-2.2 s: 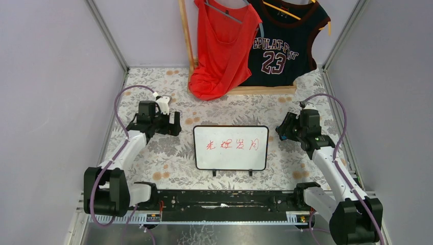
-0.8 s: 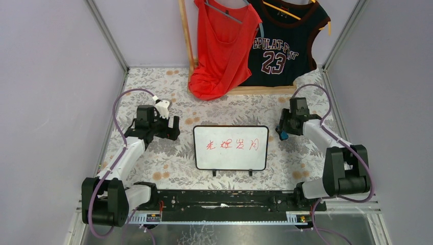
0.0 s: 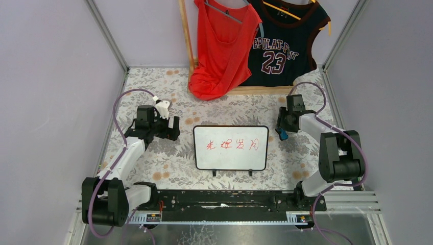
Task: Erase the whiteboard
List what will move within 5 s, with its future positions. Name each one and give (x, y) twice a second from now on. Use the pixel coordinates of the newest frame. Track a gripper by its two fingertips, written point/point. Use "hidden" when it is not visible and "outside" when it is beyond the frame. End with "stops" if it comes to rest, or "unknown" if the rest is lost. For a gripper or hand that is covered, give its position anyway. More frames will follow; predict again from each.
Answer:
robot's right gripper: (278, 128)/(287, 129) (277, 133)/(285, 135) (281, 121)/(290, 123) (281, 132)/(290, 133) (279, 135)/(287, 136) (280, 131)/(288, 132) (282, 127)/(291, 128) (278, 130)/(287, 132) (279, 133)/(285, 135) (274, 138)/(279, 140) (279, 135)/(287, 138)

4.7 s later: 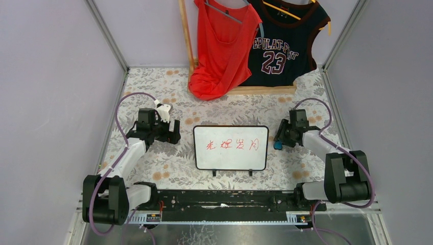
blue eraser: (279, 141) (279, 141) (279, 141) (279, 142) (280, 142) (279, 137) (284, 125) (281, 129) (274, 132) (269, 133) (263, 131)
robot's left gripper: (165, 132)/(181, 136) (165, 132)/(181, 137) (165, 132)/(180, 137) (165, 132)/(180, 137) (165, 132)/(180, 137) (165, 132)/(180, 137) (165, 132)/(180, 136) (172, 126)/(182, 130) (177, 128)/(178, 131) (176, 129)/(178, 132) (180, 125)/(183, 129)
robot's right gripper: (274, 139)/(282, 142) (280, 134)/(288, 136) (278, 138)/(285, 140) (277, 142)/(284, 144) (277, 143)/(283, 144) (280, 139)/(280, 139) (286, 124)/(286, 124) (282, 129)/(282, 129) (274, 133)/(274, 133) (271, 132)/(271, 132) (264, 131)/(264, 131)

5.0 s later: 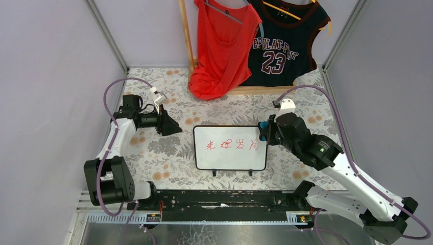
blue eraser: (263, 131) (258, 133) (256, 133) (253, 134) (250, 136) (246, 139) (248, 139) (257, 142) (259, 144) (247, 142) (251, 142)
robot's left gripper: (180, 125)/(183, 129) (189, 126)/(190, 131) (194, 128)/(194, 133) (197, 129)/(198, 133) (201, 131)/(201, 134) (202, 132)/(202, 133) stops
robot's right gripper: (264, 131)/(264, 131) (259, 133)/(259, 133) (257, 132)/(257, 132) (255, 134)/(255, 134) (252, 135)/(252, 135) (248, 139)/(248, 139) (250, 140)/(250, 140) (262, 146)/(262, 146) (261, 146)/(261, 146) (249, 146)/(249, 146) (247, 144)/(247, 144)

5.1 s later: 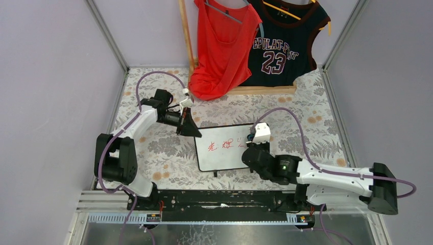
blue eraser: (252, 141) (259, 141) (250, 139) (260, 141) (257, 143) (258, 145) (258, 148) (252, 151) (242, 148) (246, 139) (237, 144)
robot's right gripper: (253, 142)/(253, 142) (261, 142)/(261, 142) (254, 142)/(254, 142) (263, 141)/(263, 141) (259, 145)/(259, 145) (255, 146)/(255, 146) (261, 148)/(261, 148) (250, 156)/(250, 156) (242, 149)/(242, 149) (250, 138)/(250, 138) (247, 141)/(247, 141)

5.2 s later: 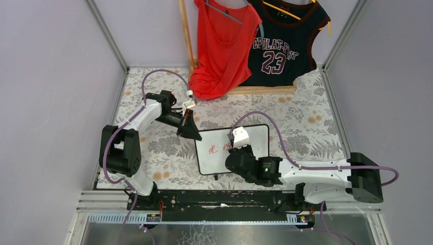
blue eraser: (234, 146) (250, 148) (246, 150) (243, 151) (260, 152) (262, 153) (258, 152) (262, 154) (255, 153) (231, 149) (231, 145)
robot's right gripper: (238, 146)/(238, 146) (252, 150)/(252, 150) (251, 152)/(251, 152) (243, 153)/(243, 153) (264, 154)/(264, 154) (265, 154)/(265, 154) (259, 153)/(259, 153) (266, 156)/(266, 156) (259, 154)/(259, 154) (235, 151)/(235, 151) (226, 148)/(226, 148)

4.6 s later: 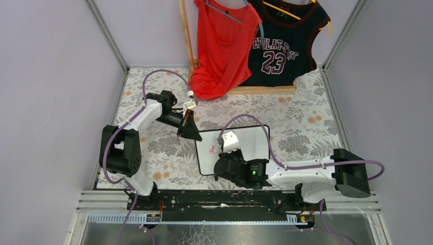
blue eraser: (224, 148) (234, 143) (245, 142) (214, 150) (237, 149) (221, 151) (215, 152) (222, 150) (215, 149) (217, 145) (224, 144)
robot's right gripper: (228, 151)/(228, 151) (234, 145)/(234, 145) (247, 142)/(247, 142) (215, 154)/(215, 154) (238, 150)/(238, 150) (233, 153)/(233, 153) (211, 156)/(211, 156) (238, 150)/(238, 150) (212, 152)/(212, 152) (221, 147)/(221, 147) (227, 145)/(227, 145)

